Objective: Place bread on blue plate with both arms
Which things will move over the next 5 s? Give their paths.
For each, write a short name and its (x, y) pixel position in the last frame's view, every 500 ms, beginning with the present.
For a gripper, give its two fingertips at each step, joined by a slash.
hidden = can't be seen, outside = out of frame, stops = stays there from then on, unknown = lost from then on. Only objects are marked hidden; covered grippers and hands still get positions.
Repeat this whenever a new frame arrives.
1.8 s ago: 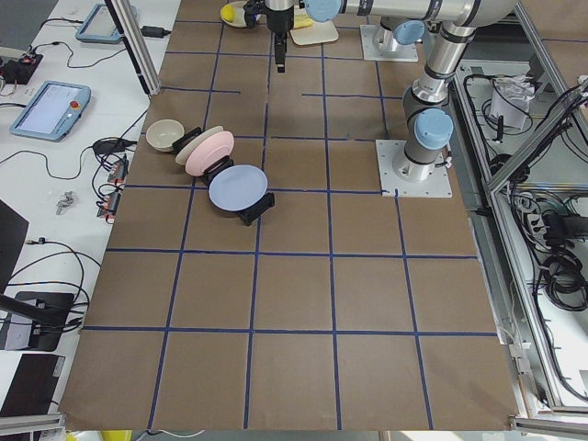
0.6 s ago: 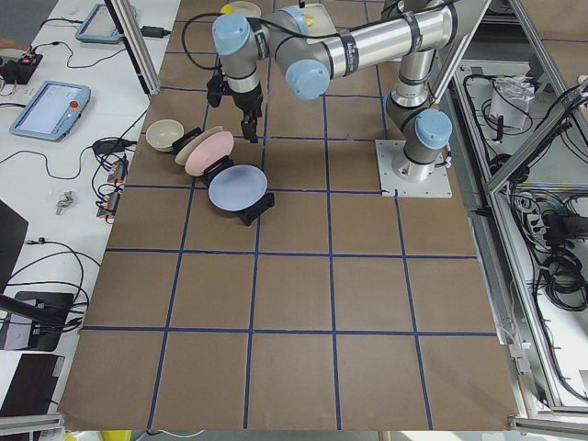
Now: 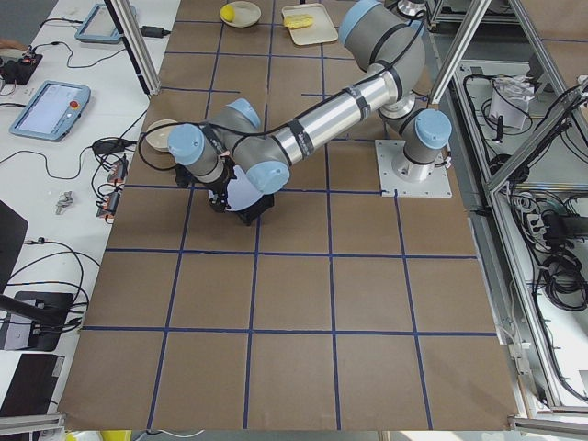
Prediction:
blue plate: (238, 187) (238, 187) (238, 187) (238, 187) hidden hidden hidden (289, 100) (272, 81) (273, 84) (273, 86)
yellow bread: (299, 21) (299, 21) (299, 21) (299, 20) (298, 16) (298, 12) (299, 6) (302, 1) (303, 0) (304, 1) (299, 8)
left gripper: (221, 212)/(216, 208) (223, 216)/(218, 211) (224, 219)/(220, 214) (227, 218)/(224, 212) (237, 202)/(234, 197) (247, 186)/(244, 182) (264, 158)/(261, 156) (277, 123)/(274, 120) (268, 100)/(267, 97) (262, 98)/(261, 94) (261, 100)/(260, 96)

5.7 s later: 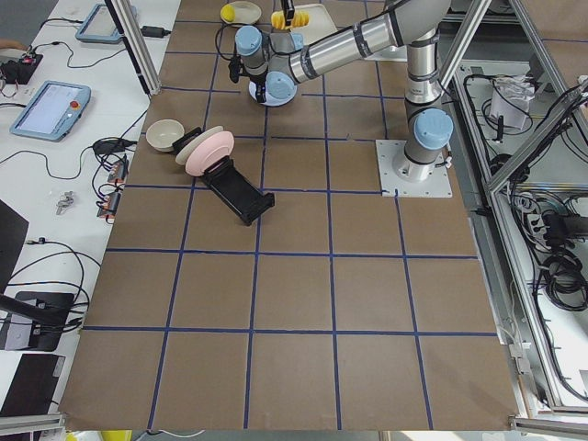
yellow bread: (290, 19) (276, 53) (267, 77) (267, 82) stops
left gripper: (262, 103)/(261, 98) (266, 99)/(265, 94) (270, 93)/(269, 88) (273, 82)/(272, 78) (275, 76)/(274, 72) (276, 76)/(275, 72) (278, 76)/(278, 72) (282, 75)/(281, 71) (286, 74)/(285, 70) stops
right gripper: (289, 25)/(288, 17) (276, 58)/(276, 51) (267, 79)/(267, 73) outside outside outside outside outside outside outside outside

